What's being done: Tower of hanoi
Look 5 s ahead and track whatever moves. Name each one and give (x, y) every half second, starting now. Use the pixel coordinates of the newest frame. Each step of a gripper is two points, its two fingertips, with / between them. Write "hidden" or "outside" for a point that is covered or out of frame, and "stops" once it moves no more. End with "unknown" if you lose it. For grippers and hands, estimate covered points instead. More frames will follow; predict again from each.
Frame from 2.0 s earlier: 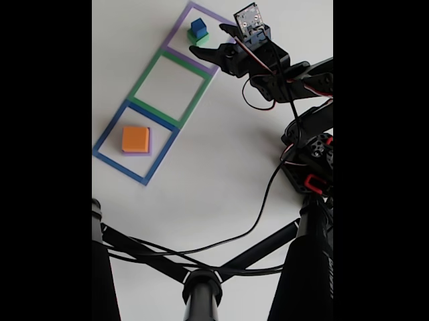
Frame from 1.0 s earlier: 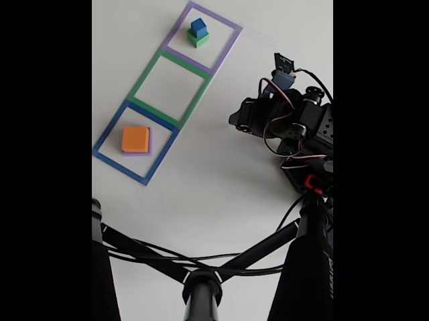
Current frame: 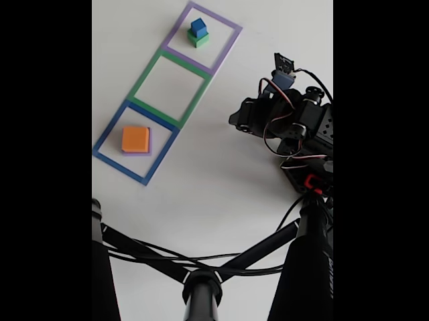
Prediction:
black robot gripper: (229, 120)/(235, 119) (229, 120)/(235, 119) (227, 118)/(233, 117) (218, 109)/(223, 108) (206, 84)/(213, 84) (216, 33)/(223, 33) (237, 21)/(249, 19) (230, 32)/(252, 26) (219, 35)/(249, 22) (204, 36)/(237, 17) (194, 35)/(225, 16)

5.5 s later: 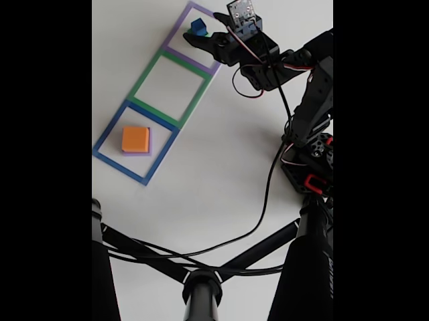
small blue cube: (199, 28) (199, 28) (199, 28) (200, 26) (200, 21) (207, 28) (215, 38) (202, 61) (179, 82) (177, 81) (173, 83)
black robot gripper: (183, 35)/(213, 14) (181, 40)/(209, 20) (183, 37)/(206, 21) (190, 30)/(205, 19) (191, 26)/(205, 15) (198, 34)/(212, 22) (206, 46)/(221, 31) (194, 70)/(208, 53) (172, 89)/(184, 74) (169, 87)/(181, 74) (164, 91)/(176, 76)

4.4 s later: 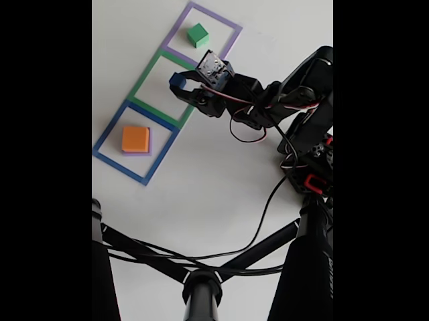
black robot gripper: (170, 87)/(182, 74) (166, 88)/(176, 76) (159, 104)/(176, 78) (166, 73)/(181, 54) (210, 46)/(223, 31) (247, 27)/(260, 15) (217, 39)/(242, 21) (192, 48)/(224, 27) (182, 49)/(211, 27) (183, 46)/(210, 27) (185, 41)/(207, 26)

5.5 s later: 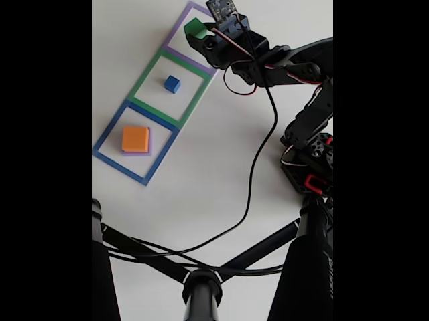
green cube: (196, 30) (196, 36) (193, 46) (173, 75) (153, 104) (131, 137) (128, 144) (128, 135) (129, 133) (131, 134) (133, 134)
black robot gripper: (186, 36)/(204, 24) (188, 45)/(207, 27) (185, 58)/(204, 35) (167, 88)/(182, 62) (149, 117)/(159, 88) (127, 150)/(133, 123) (125, 156)/(131, 131) (125, 147)/(130, 123) (125, 146)/(130, 122) (127, 148)/(132, 122) (129, 151)/(134, 122)

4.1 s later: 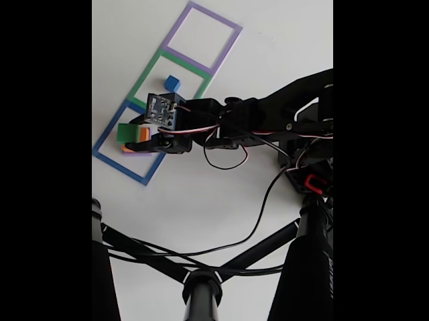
black robot gripper: (125, 145)/(130, 122) (127, 148)/(132, 122) (130, 152)/(135, 122) (131, 149)/(137, 110) (148, 127)/(156, 90) (176, 90)/(187, 63) (177, 87)/(193, 59) (168, 99)/(188, 66) (165, 99)/(184, 67) (163, 97)/(180, 70) (164, 91)/(177, 73)

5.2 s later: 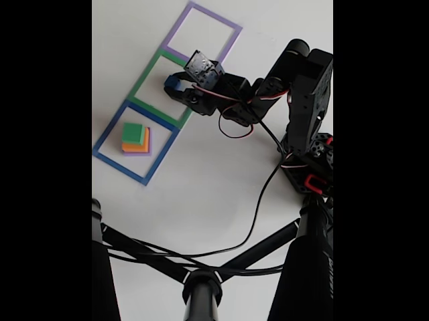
small blue cube: (172, 83) (171, 79) (176, 73) (180, 72) (161, 98) (140, 112) (127, 123) (127, 127) (128, 128) stops
black robot gripper: (165, 88)/(176, 74) (163, 84)/(175, 69) (168, 81)/(180, 63) (172, 84)/(184, 62) (153, 110)/(163, 86) (133, 123)/(141, 101) (120, 133)/(126, 112) (119, 136)/(125, 116) (120, 138)/(125, 118) (121, 143)/(126, 119) (121, 150)/(127, 120)

